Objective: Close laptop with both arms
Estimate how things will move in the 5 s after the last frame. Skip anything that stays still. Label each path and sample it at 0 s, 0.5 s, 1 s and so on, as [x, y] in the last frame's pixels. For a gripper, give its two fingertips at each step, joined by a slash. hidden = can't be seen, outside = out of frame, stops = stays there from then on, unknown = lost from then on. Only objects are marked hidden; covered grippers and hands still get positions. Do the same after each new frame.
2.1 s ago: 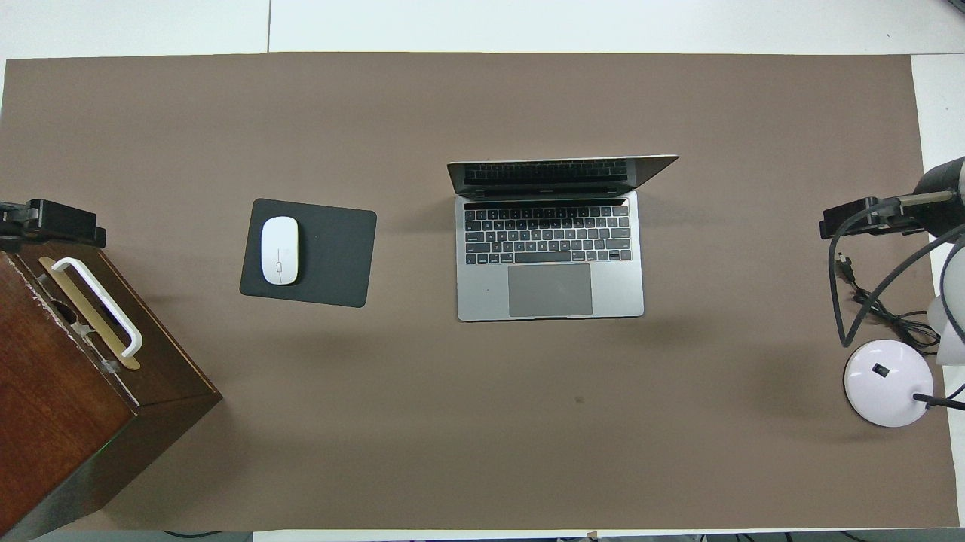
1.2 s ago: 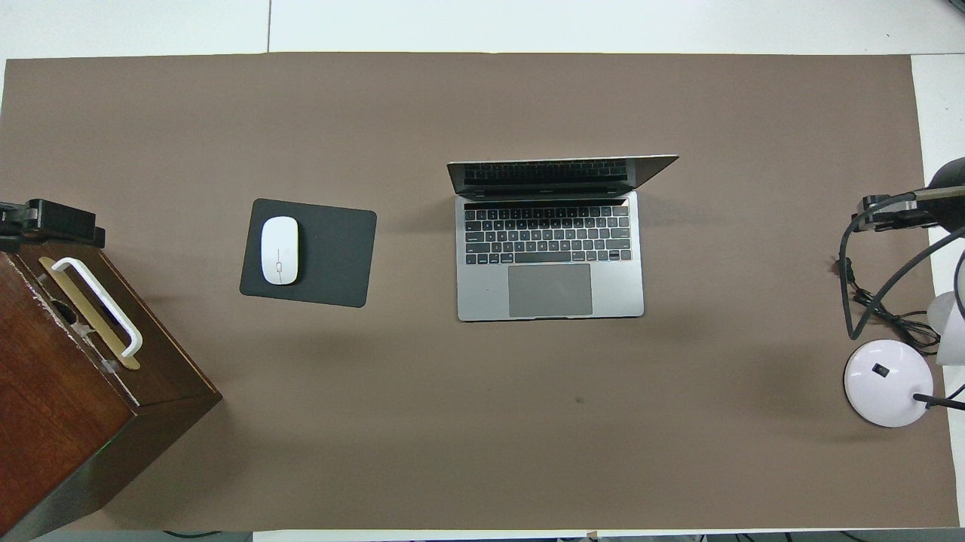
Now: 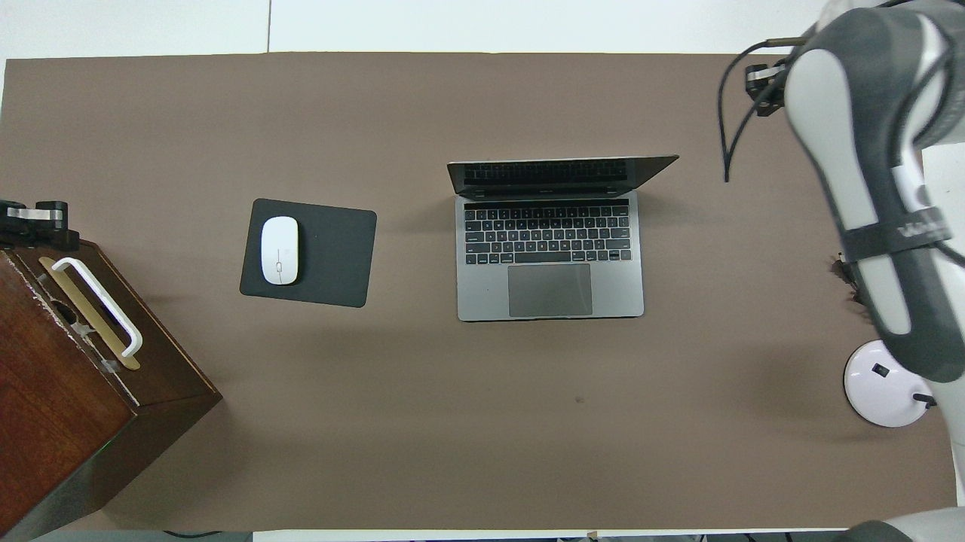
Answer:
robot's left gripper: [69, 240]/[69, 240] [152, 224]/[151, 224] [251, 235]/[251, 235] [350, 256]/[350, 256] [409, 276]/[408, 276] [446, 277]/[446, 277] [452, 277]/[452, 277] [457, 273]/[456, 273] [460, 273]/[460, 272] [463, 278]/[462, 278] [471, 285]/[470, 285]
robot's right gripper: [761, 107]/[760, 107] [671, 121]/[671, 121] [667, 116]/[666, 116] [656, 89]/[656, 89] [595, 76]/[594, 76] [562, 73]/[562, 73] [531, 84]/[531, 84] [541, 80]/[540, 80] [545, 82]/[545, 82] [551, 88]/[550, 88] [552, 90]/[551, 90]

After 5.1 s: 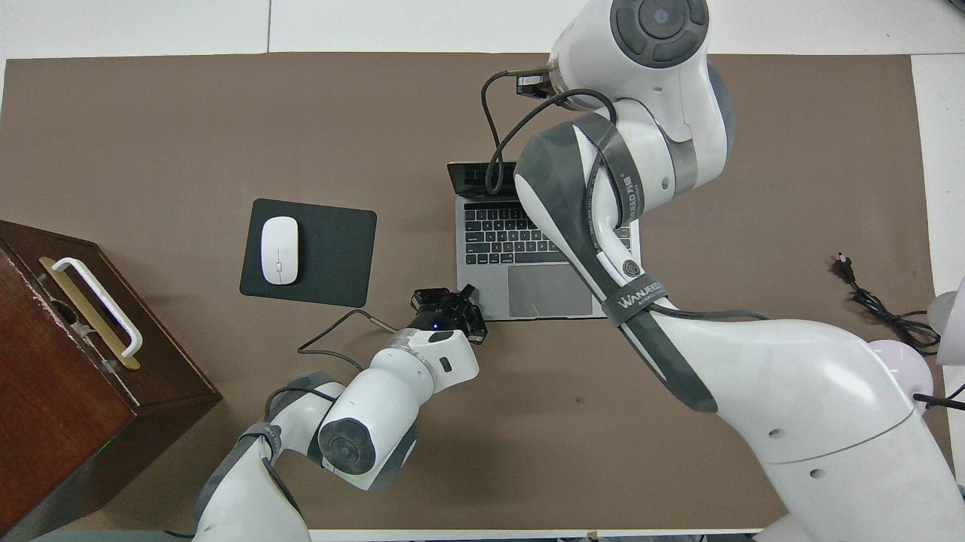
robot's right gripper: [554, 92]/[553, 92] [553, 100]/[553, 100] [553, 119]/[552, 119] [543, 146]/[542, 146] [541, 191]/[541, 191] [536, 224]/[535, 224] [536, 234]/[536, 234] [537, 235]/[536, 235] [545, 230]/[544, 230] [683, 204]/[683, 204] [856, 199]/[854, 200]

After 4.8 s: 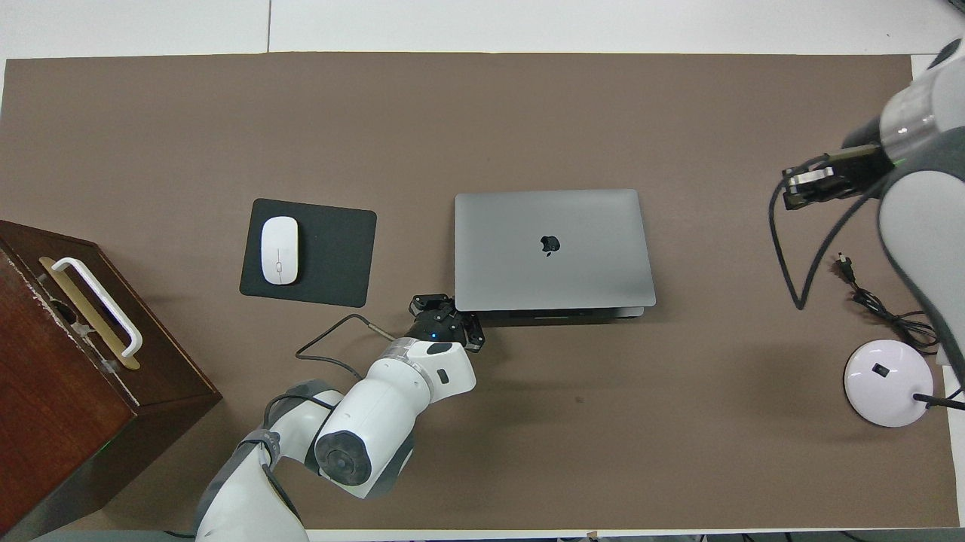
robot's left gripper: [470, 292]/[469, 292] [470, 292]/[469, 292] [467, 296]/[466, 296] [458, 318]/[458, 318] [432, 342]/[432, 341] [386, 348]/[386, 348] [326, 326]/[320, 324] [260, 294]/[195, 286] [164, 250]/[86, 249] [86, 219]/[4, 229] [105, 210]/[27, 220]
robot's right gripper: [786, 200]/[786, 200] [924, 215]/[892, 220] [954, 238]/[874, 244] [941, 228]/[862, 234] [936, 215]/[858, 221] [938, 208]/[860, 214] [937, 200]/[859, 206] [933, 200]/[856, 206] [927, 201]/[850, 207] [920, 220]/[845, 226] [928, 223]/[852, 229]

